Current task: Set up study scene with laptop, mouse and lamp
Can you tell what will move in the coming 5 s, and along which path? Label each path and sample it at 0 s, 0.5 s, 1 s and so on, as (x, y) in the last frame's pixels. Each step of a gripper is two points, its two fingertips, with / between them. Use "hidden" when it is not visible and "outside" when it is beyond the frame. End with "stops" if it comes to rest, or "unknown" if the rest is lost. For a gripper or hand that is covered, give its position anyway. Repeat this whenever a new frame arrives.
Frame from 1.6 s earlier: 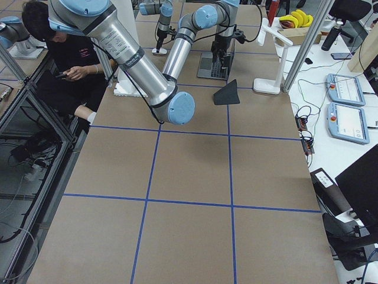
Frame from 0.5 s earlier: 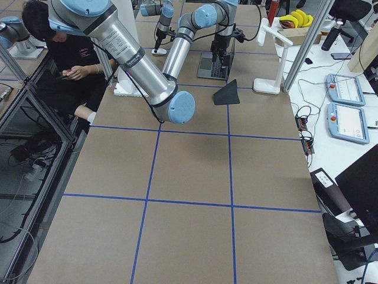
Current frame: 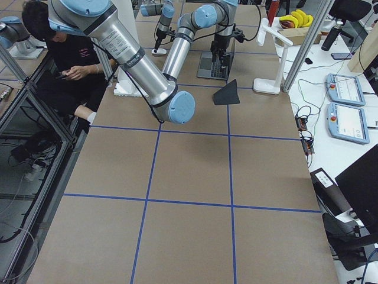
white computer mouse: (159, 51) (159, 51) (159, 51) (159, 52) (159, 52) (159, 53) (159, 53) (161, 52) (166, 50) (168, 49) hidden
robot's left gripper: (156, 46)/(154, 52) (156, 47)/(154, 52) (157, 47)/(154, 53) (157, 48)/(155, 53) (157, 49)/(155, 54) (158, 49)/(155, 54) (157, 50)/(155, 54) (158, 49)/(156, 53) (164, 47)/(163, 51) (172, 46)/(171, 50) (177, 47)/(176, 50)
robot's right gripper: (213, 63)/(221, 72) (213, 63)/(221, 71) (213, 63)/(221, 71) (213, 63)/(221, 71) (213, 63)/(221, 71) (213, 63)/(221, 72) (213, 63)/(221, 72) (213, 63)/(221, 72) (213, 63)/(221, 72) (216, 66)/(223, 75) (220, 75)/(228, 85)

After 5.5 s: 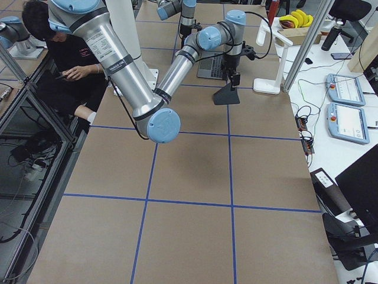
white computer mouse: hidden hidden hidden (216, 78) (217, 78) (221, 79) (225, 81) (227, 82) (228, 84) (229, 88) (230, 91)
robot's left gripper: (182, 51)/(181, 54) (186, 58)/(186, 62) (192, 65)/(192, 69) (207, 73)/(209, 77) (217, 77)/(218, 81) (219, 77)/(221, 81) (223, 78)/(224, 82) (225, 78)/(226, 83) (225, 78)/(227, 83) (224, 75)/(225, 81) (211, 61)/(212, 68)
robot's right gripper: (224, 81)/(232, 90) (228, 85)/(235, 96) (231, 91)/(238, 103) (231, 93)/(239, 104) (232, 92)/(239, 104) (232, 92)/(239, 104) (233, 92)/(240, 104) (233, 92)/(240, 104) (233, 92)/(240, 104) (235, 92)/(243, 104) (240, 92)/(249, 104)

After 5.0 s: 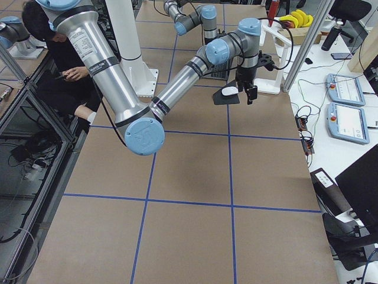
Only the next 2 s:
robot's left gripper: (212, 62)/(212, 68) (204, 45)/(201, 51) (208, 20)/(204, 27) outside/(212, 5) outside
robot's right gripper: (240, 92)/(249, 104) (240, 110)/(247, 124) (232, 137)/(235, 154) (213, 158)/(212, 179) (206, 166)/(203, 187)

